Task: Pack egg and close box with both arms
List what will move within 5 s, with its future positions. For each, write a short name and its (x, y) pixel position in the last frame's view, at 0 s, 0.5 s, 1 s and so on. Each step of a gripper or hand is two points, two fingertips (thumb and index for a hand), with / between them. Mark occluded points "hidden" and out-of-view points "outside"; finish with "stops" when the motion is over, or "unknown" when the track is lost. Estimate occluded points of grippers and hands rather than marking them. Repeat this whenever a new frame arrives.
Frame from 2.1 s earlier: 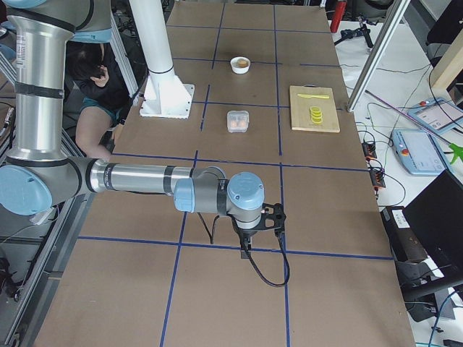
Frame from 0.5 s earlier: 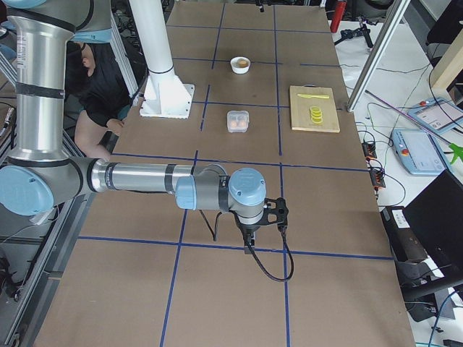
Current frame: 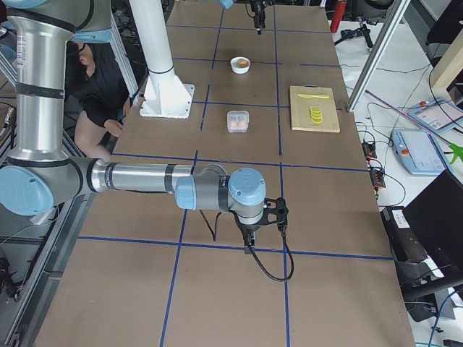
robot's left gripper: (263, 30)/(259, 35) (257, 45)/(255, 48) (251, 50)/(252, 56) (243, 54)/(243, 61) (242, 57)/(242, 64) (243, 59)/(243, 66) stops

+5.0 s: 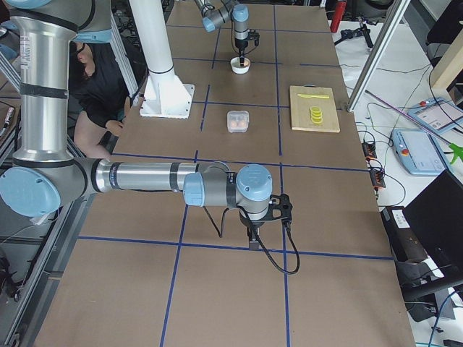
brown egg: (245, 63) (243, 58) (246, 61) (249, 72) (251, 87) (248, 98) (242, 108) (240, 113) (241, 115) (241, 118) hidden
human hand on the left: (122, 124)/(121, 133) (122, 124)/(121, 133) (122, 124)/(121, 133) (123, 122)/(122, 130) (125, 117)/(124, 125) (125, 114)/(124, 122) (125, 113)/(124, 122) (125, 112)/(125, 121) (125, 111)/(125, 120) (125, 110)/(125, 119) outside
robot's left gripper: (241, 62)/(241, 67) (238, 56)/(238, 61) (242, 60)/(242, 64) (248, 73)/(248, 74) (250, 89)/(249, 91) (246, 104)/(244, 106) (240, 111)/(237, 113) (237, 114)/(234, 117) (239, 110)/(234, 113) (251, 96)/(247, 99) (259, 70)/(253, 76)
robot's right gripper: (251, 217)/(252, 243) (251, 216)/(253, 242) (251, 213)/(253, 239) (251, 213)/(253, 239) (252, 212)/(254, 238) (252, 209)/(254, 235) (252, 209)/(254, 235) (252, 209)/(254, 235) (252, 209)/(254, 235) (253, 202)/(255, 228) (259, 177)/(258, 200)

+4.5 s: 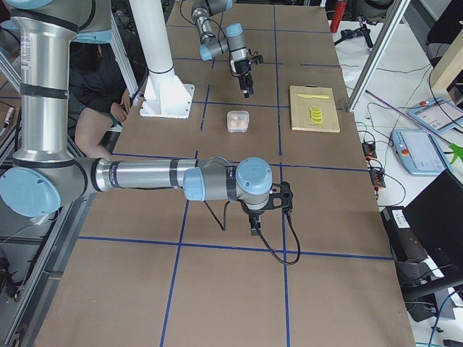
human hand on the left: (125, 110)/(125, 119) outside outside outside outside (123, 121)/(122, 130) (123, 121)/(122, 130) (123, 121)/(122, 130) (123, 121)/(122, 130) outside (115, 123)/(113, 132)
human hand on the right: (122, 104)/(127, 112) outside outside outside outside outside outside outside outside outside (117, 124)/(117, 135)
robot's left gripper: (251, 94)/(247, 97) (260, 68)/(254, 74) (270, 34)/(265, 41) (278, 10)/(271, 18) (280, 5)/(273, 13) outside/(273, 8) (278, 0)/(272, 9) (273, 2)/(267, 11) outside/(270, 0) outside outside
robot's right gripper: (253, 200)/(255, 226) (259, 175)/(259, 198) (252, 158)/(251, 170) (238, 142)/(238, 142) (232, 129)/(232, 129) (232, 109)/(232, 109) (235, 91)/(235, 92) (247, 85)/(246, 99) (264, 106)/(267, 122) (269, 156)/(278, 173) (255, 208)/(262, 231)

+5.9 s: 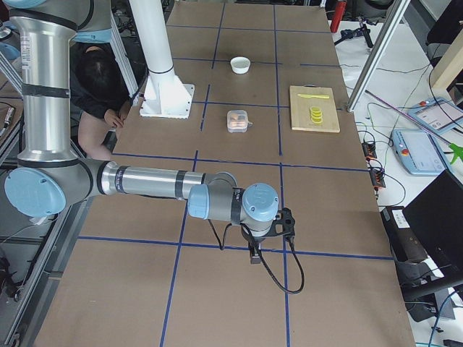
robot's left gripper: outside (258, 1)/(254, 7) outside/(255, 1) outside outside outside outside outside outside outside outside
robot's right gripper: (250, 229)/(253, 256) (250, 230)/(252, 257) (249, 231)/(251, 258) (249, 231)/(251, 258) (250, 235)/(252, 262) (252, 233)/(253, 260) (254, 233)/(255, 260) (259, 230)/(261, 256) stops

